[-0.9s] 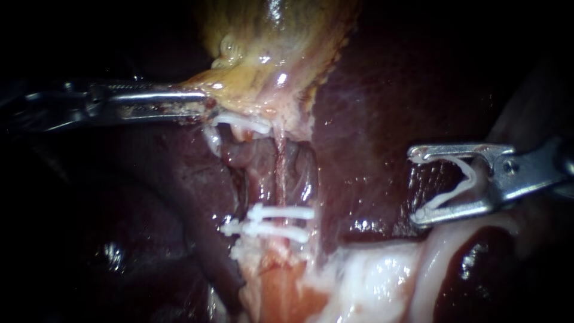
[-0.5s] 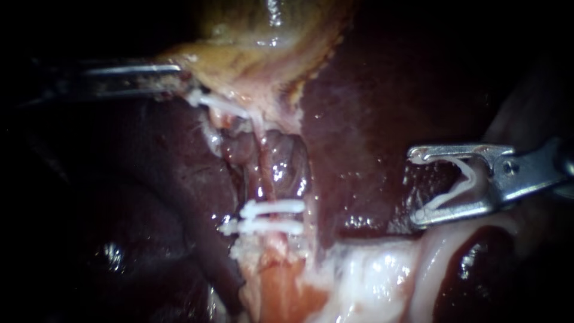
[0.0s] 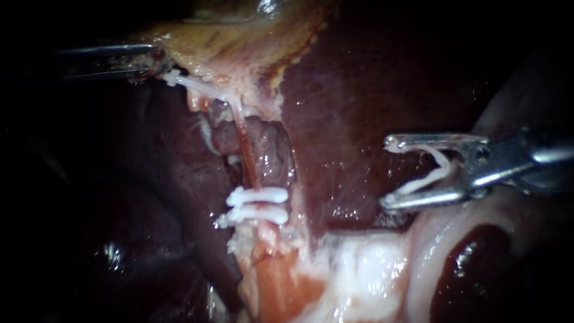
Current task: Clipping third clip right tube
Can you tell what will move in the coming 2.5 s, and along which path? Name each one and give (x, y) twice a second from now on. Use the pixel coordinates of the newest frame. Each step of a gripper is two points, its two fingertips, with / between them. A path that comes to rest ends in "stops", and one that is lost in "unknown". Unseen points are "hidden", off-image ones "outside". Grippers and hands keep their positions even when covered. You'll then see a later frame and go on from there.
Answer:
white surgical clip: (422, 169) (352, 162) (283, 155) (236, 148) (231, 137) (228, 131)
right gripper: (385, 143)/(381, 204) (316, 139)/(309, 195) (248, 135)/(238, 186) (197, 128)/(188, 177) (193, 127)/(188, 154) (190, 127)/(187, 141)

